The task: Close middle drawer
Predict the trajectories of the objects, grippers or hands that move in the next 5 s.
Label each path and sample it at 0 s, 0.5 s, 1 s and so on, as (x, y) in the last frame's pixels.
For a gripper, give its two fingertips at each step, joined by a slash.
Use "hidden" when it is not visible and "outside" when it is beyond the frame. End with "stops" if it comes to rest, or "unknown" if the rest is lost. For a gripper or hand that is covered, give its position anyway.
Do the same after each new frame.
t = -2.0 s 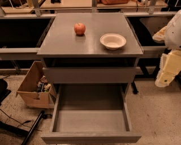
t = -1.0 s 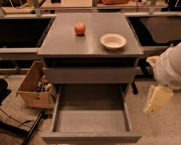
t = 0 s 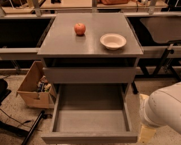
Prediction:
gray drawer: (91, 114) (91, 114) (91, 114) (91, 114) (91, 114) (91, 114) (91, 114) (91, 114) (91, 113) (91, 109) (91, 107)
robot gripper: (141, 142)/(140, 95) (140, 144)/(139, 98) (138, 144)/(137, 123) (135, 144)/(134, 144) (132, 144)/(132, 144) (131, 144)/(131, 144) (130, 144)/(130, 144) (126, 144)/(126, 144) (120, 144)/(121, 143) (116, 140)/(117, 138) (114, 136)/(115, 134)

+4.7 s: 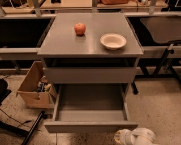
gray drawer: (91, 107) (91, 107) (91, 104) (91, 101) (91, 98) (91, 96) (91, 94) (91, 93) (91, 91) stops
robot gripper: (115, 138)/(115, 136) (113, 136)/(114, 133) (112, 132)/(113, 129) (110, 127)/(111, 125) (108, 123)/(109, 121) (107, 118)/(107, 116) (106, 115)/(107, 113) (106, 113)/(107, 112) (106, 112)/(107, 110) (106, 113)/(106, 110) (106, 120)/(107, 106)

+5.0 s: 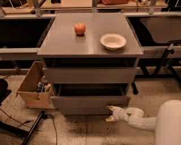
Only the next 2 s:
robot gripper: (106, 120)/(107, 106) (107, 123)/(109, 101) (108, 123)/(110, 103) (110, 119)/(111, 109) (112, 116)/(113, 114)

